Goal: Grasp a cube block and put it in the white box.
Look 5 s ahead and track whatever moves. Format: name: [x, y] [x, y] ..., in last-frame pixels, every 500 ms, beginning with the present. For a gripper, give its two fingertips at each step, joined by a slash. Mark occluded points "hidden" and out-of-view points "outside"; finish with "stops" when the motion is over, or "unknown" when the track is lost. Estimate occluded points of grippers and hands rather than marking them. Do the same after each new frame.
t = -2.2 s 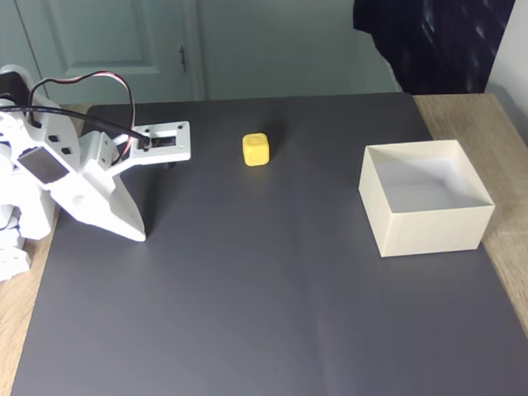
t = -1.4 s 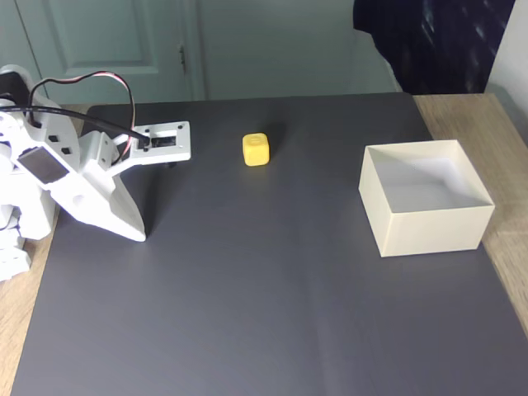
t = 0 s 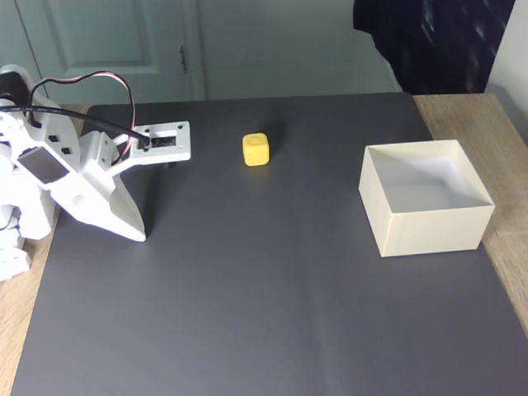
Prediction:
gripper: [148, 234]/[149, 233] [148, 234]/[149, 233] [148, 234]/[148, 233] [172, 208]/[172, 208] [243, 132]/[245, 128] [266, 138]/[280, 104] [286, 155]/[303, 119] [280, 164]/[295, 130] [279, 163]/[290, 136] [280, 169]/[288, 150] [279, 166]/[284, 153]

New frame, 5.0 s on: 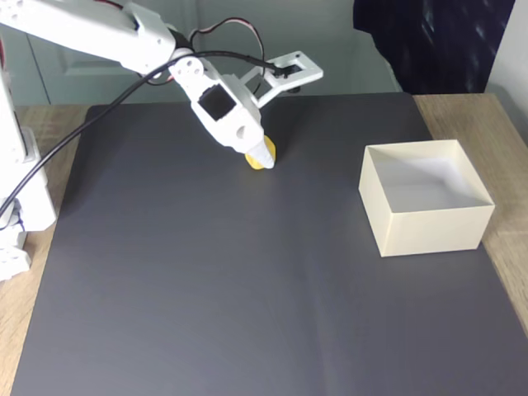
yellow cube: [260, 153] [283, 95] [334, 106] [385, 117] [436, 129] [433, 150] [445, 146] [409, 214] [419, 211] stops
gripper: [279, 166]/[284, 153] [309, 102]/[313, 87] [384, 40]/[388, 20] [446, 86]/[452, 64] [470, 143]/[477, 124] [470, 167]/[478, 149] [481, 161]/[488, 143] [480, 159]/[494, 121] [456, 142]/[457, 139] [418, 79]/[418, 79] [350, 55]/[350, 55]

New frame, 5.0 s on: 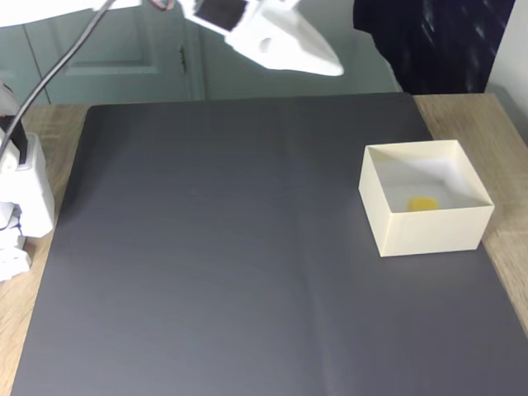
gripper: [350, 55]/[350, 55] [285, 62]/[285, 62] [231, 82]/[231, 82] [211, 119]/[211, 119] [199, 172]/[199, 172] [170, 206]/[170, 206] [150, 222]/[150, 222] stops

